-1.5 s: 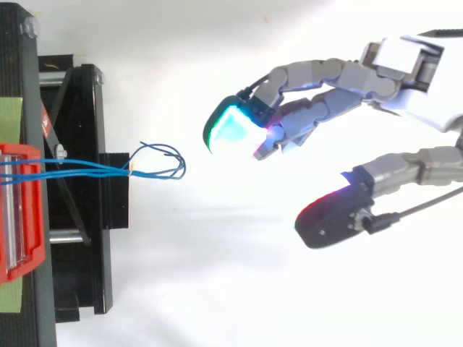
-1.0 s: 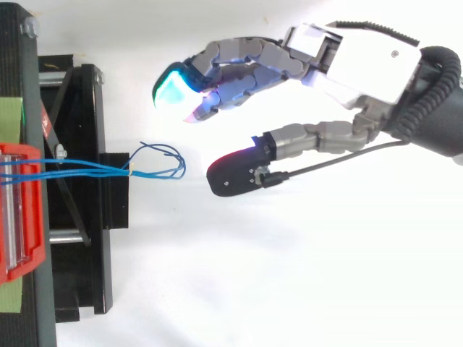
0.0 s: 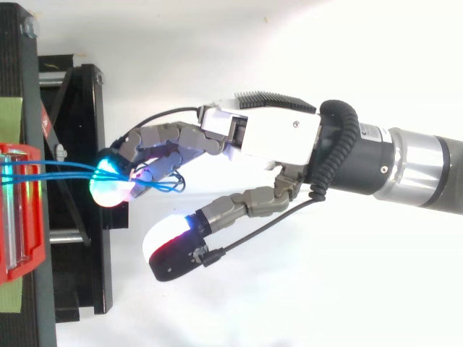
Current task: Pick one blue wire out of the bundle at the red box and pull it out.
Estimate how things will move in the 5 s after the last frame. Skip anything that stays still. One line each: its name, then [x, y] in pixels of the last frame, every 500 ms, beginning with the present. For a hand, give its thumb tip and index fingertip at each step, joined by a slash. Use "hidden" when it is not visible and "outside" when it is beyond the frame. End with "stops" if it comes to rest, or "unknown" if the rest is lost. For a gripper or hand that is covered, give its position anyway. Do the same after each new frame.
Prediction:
robot hand: [146, 259]/[103, 205] [144, 246]/[101, 201] [142, 234]/[99, 197] [127, 234]/[88, 205] [121, 228]/[86, 202] [123, 209]/[92, 189] [133, 213]/[101, 196] [146, 229]/[115, 211] [144, 219]/[114, 203] [142, 214]/[112, 199] [134, 208]/[102, 192]

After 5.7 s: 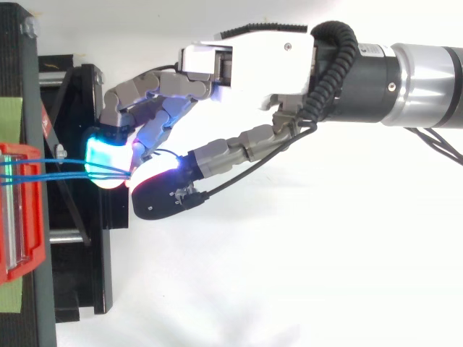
blue wire: [101, 166] [105, 168] [109, 170] [110, 170] [117, 172] [126, 172] [130, 167] [129, 161] [127, 155] [126, 159] [128, 160]
tied blue wire bundle: [109, 173] [110, 177] [112, 180] [114, 181] [117, 187] [121, 196] [115, 200] [110, 200] stops
robot hand: [131, 195]/[105, 187] [137, 201]/[117, 190] [143, 207]/[129, 193] [144, 206]/[135, 194] [158, 215]/[151, 201] [181, 226]/[174, 207] [184, 226]/[179, 207] [174, 217]/[176, 204] [163, 207]/[171, 201] [158, 200]/[172, 200] [160, 203]/[173, 201]

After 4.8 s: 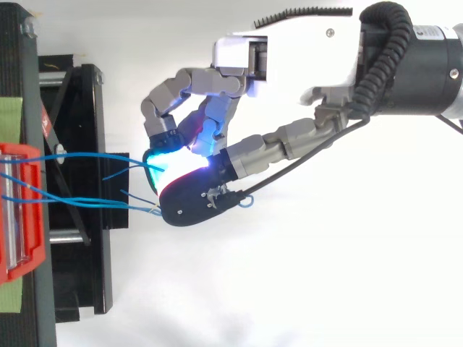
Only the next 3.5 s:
blue wire: [127, 159] [130, 162] [140, 150] [137, 133] stops
robot hand: [158, 202]/[172, 200] [162, 205]/[175, 201] [179, 190]/[194, 183] [174, 170]/[190, 162] stops

